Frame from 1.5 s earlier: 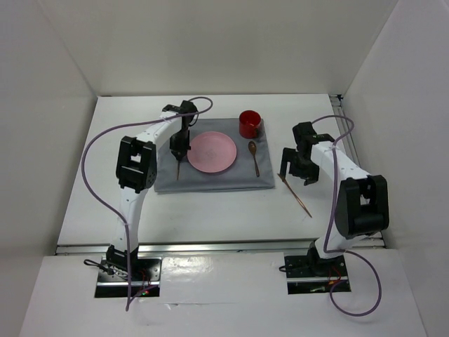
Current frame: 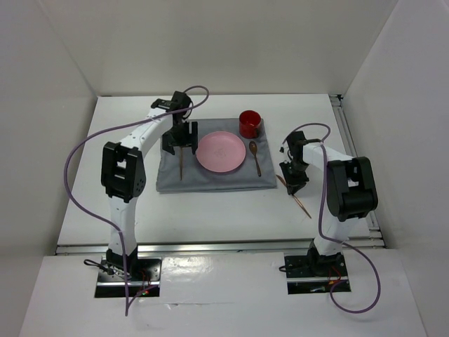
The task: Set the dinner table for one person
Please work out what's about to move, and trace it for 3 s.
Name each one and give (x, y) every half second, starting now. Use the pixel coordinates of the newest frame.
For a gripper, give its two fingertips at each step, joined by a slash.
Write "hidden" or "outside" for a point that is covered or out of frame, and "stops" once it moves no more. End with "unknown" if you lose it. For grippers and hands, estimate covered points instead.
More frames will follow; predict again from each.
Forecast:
copper knife: (294, 196) (281, 186) (265, 174) (253, 168) (249, 163) stops
robot's left gripper: (174, 154)/(193, 153) (175, 155)/(194, 154) (174, 157)/(193, 155) (166, 155)/(186, 153) (163, 159)/(184, 156) (162, 161)/(182, 159) (161, 163)/(181, 160)
robot's right gripper: (289, 193)/(293, 192) (297, 188)/(297, 188) (272, 168)/(272, 168) (251, 164)/(251, 164) (249, 159)/(249, 159) (243, 159)/(243, 159) (244, 158)/(249, 158)

